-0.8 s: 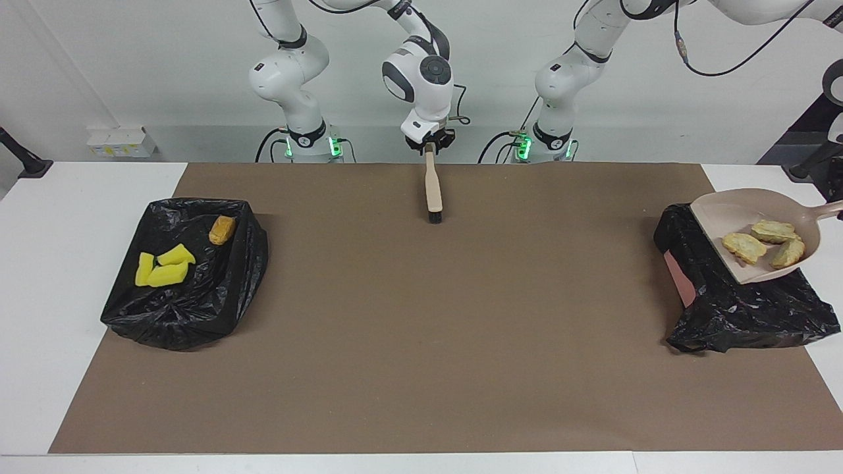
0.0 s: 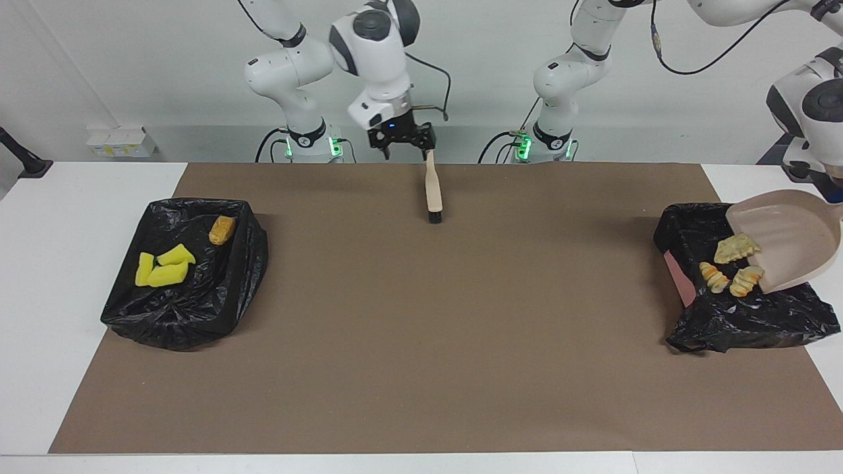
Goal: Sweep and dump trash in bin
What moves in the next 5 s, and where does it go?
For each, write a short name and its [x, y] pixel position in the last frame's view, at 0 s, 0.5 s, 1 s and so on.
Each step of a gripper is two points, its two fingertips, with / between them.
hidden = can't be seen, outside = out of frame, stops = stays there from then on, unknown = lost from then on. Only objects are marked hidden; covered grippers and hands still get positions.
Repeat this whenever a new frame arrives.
beige dustpan: [788, 237] [764, 235] [716, 247] [644, 264] [578, 265] [512, 279] [472, 305] stops
striped pastry piece: [736, 248] hidden hidden [713, 230] stops
robot's left gripper: outside outside [777, 195]/[790, 204] [677, 206]/[692, 213] [587, 203]/[601, 207] [507, 216]/[520, 219] [466, 253]/[478, 255] [456, 257]/[469, 257] [478, 262]/[516, 260] [563, 256]/[605, 257] [623, 225]/[666, 227]
robot's right gripper: [388, 159]/[423, 159] [283, 176]/[324, 178] [216, 129]/[263, 136] [199, 136]/[250, 141] [192, 135]/[243, 141] stops

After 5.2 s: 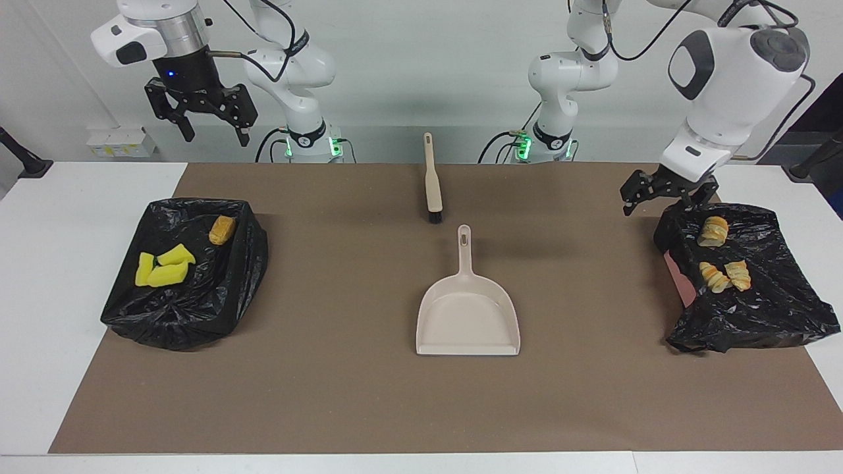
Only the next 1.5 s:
robot's left gripper: [629, 212]/[673, 215] [638, 184]/[685, 187] [638, 177]/[685, 181] [636, 177]/[683, 181]

